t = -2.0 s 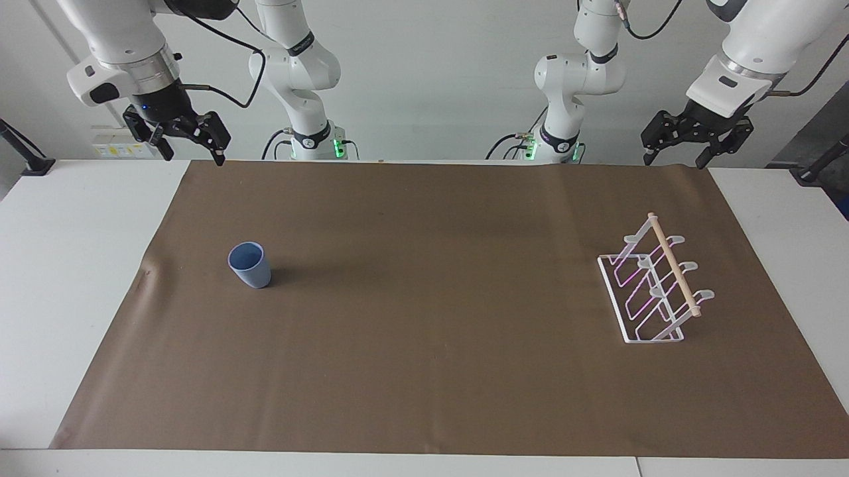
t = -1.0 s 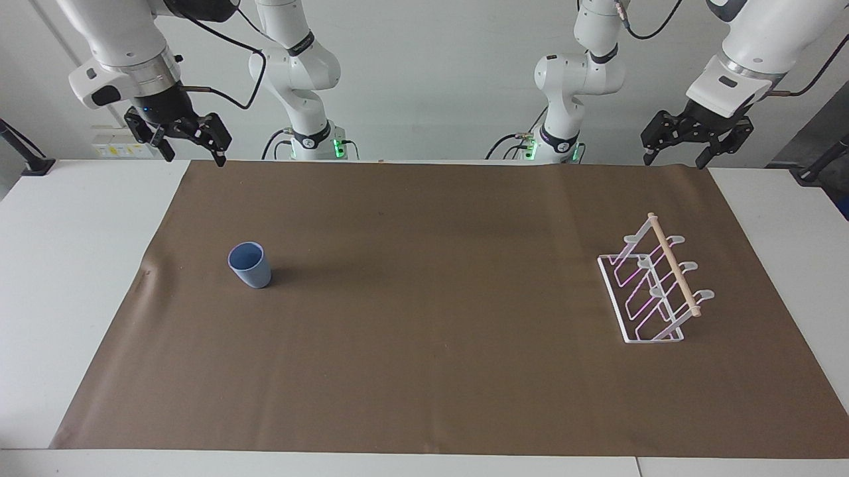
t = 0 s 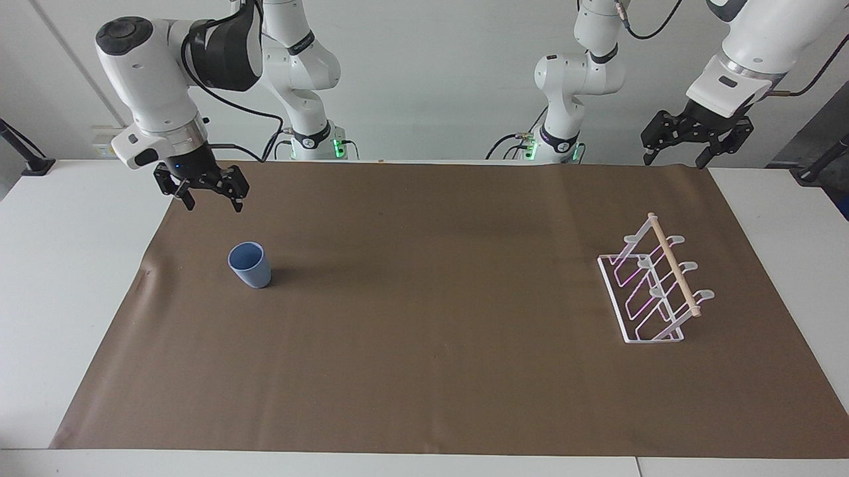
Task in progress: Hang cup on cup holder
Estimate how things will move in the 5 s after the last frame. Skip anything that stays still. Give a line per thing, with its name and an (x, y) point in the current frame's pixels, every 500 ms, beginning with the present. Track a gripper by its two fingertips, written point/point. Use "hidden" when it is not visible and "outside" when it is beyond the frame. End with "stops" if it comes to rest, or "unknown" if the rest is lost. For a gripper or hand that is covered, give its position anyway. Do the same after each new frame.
blue cup: (249, 265) (249, 265) (249, 265) (249, 265) (249, 265) (249, 265) (248, 268) (248, 267) (262, 254) (305, 241) (351, 221)
robot's right gripper: (192, 205)/(237, 207) (200, 235)/(242, 234) (199, 260)/(239, 257) (203, 262)/(242, 260) (207, 265)/(246, 262) (216, 266)/(243, 264) (230, 266)/(232, 266) (231, 266)/(232, 266) (246, 252)/(248, 252) (284, 242)/(286, 241) (329, 227)/(330, 226)

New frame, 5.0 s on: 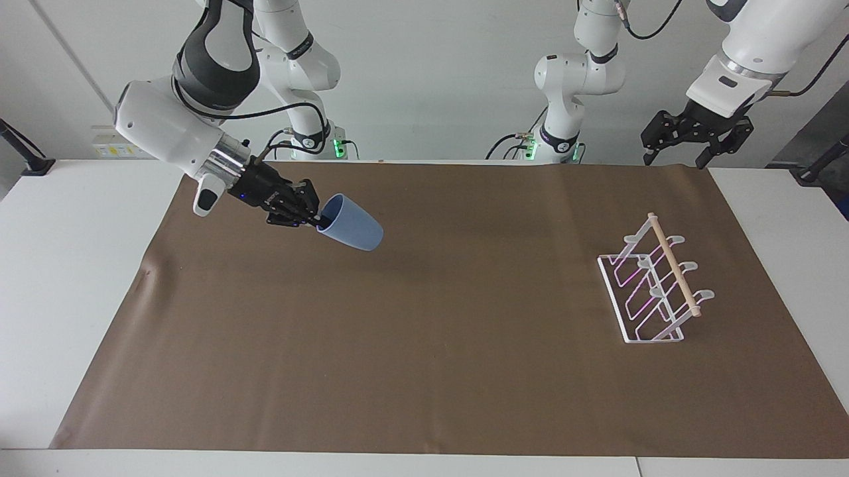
blue cup: (350, 223) (379, 188) (395, 182) (427, 177) (439, 174) stops
robot's left gripper: (650, 161)/(699, 164) (650, 161)/(699, 164) (643, 156)/(692, 160) (600, 151)/(643, 157) (548, 154)/(578, 150) (507, 174)/(521, 154) (492, 189)/(488, 158) (476, 194)/(466, 158) (466, 193)/(455, 157) (459, 194)/(449, 166) (459, 194)/(449, 166)
robot's right gripper: (327, 227)/(329, 226) (358, 198)/(359, 196) (378, 192)/(378, 191) (409, 187)/(409, 186) (419, 186)/(419, 184) stops

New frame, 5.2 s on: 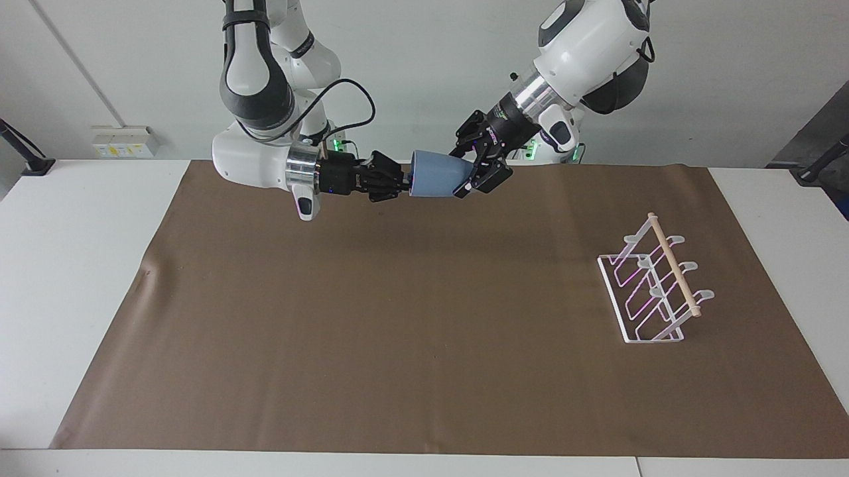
blue cup: (442, 175) (446, 176) (468, 190) (505, 209) (555, 221) (611, 236) (646, 258) (667, 279) (673, 291) (661, 293) (659, 293)
robot's left gripper: (458, 194)/(449, 166) (460, 197)/(453, 170) (480, 207)/(473, 181) (523, 225)/(517, 202) (566, 232)/(567, 209) (629, 248)/(633, 225) (665, 268)/(676, 245) (678, 292)/(691, 267) (684, 303)/(696, 279) (667, 305)/(681, 283) (670, 303)/(683, 281)
robot's right gripper: (424, 186)/(424, 183) (423, 189)/(425, 179) (406, 201)/(412, 187) (352, 223)/(370, 202) (303, 242)/(335, 225) (270, 246)/(310, 237) (287, 236)/(329, 234) (246, 201)/(292, 202) (208, 164)/(256, 168) (198, 153)/(245, 158) (186, 152)/(231, 159)

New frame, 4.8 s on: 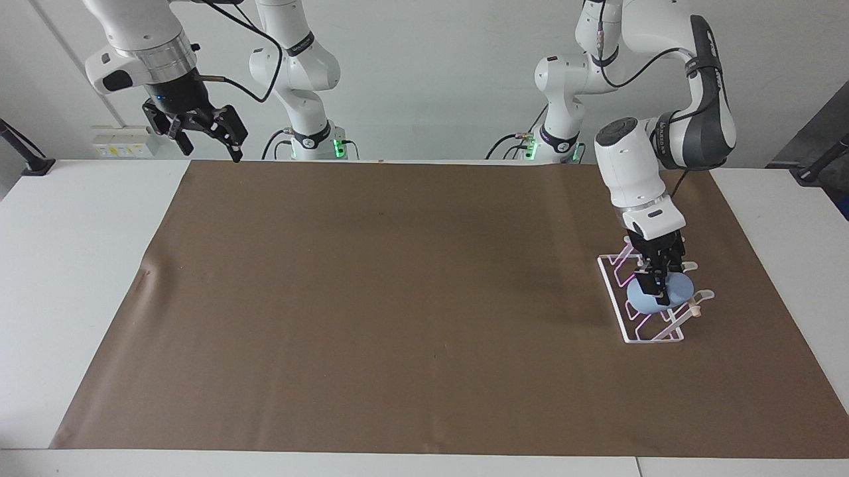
blue cup: (659, 293) (658, 293) (638, 307) stops
robot's left gripper: (669, 304)/(682, 282) (668, 302)/(682, 280) (666, 302)/(682, 277) (665, 287)/(683, 261) (641, 260)/(666, 235) (641, 225)/(682, 210) (655, 197)/(703, 192) (646, 177)/(695, 176) (657, 172)/(707, 175) stops
robot's right gripper: (190, 152)/(235, 158) (177, 162)/(221, 169) (175, 168)/(221, 172) (174, 168)/(219, 172) (169, 168)/(216, 172) (172, 169)/(219, 174) stops

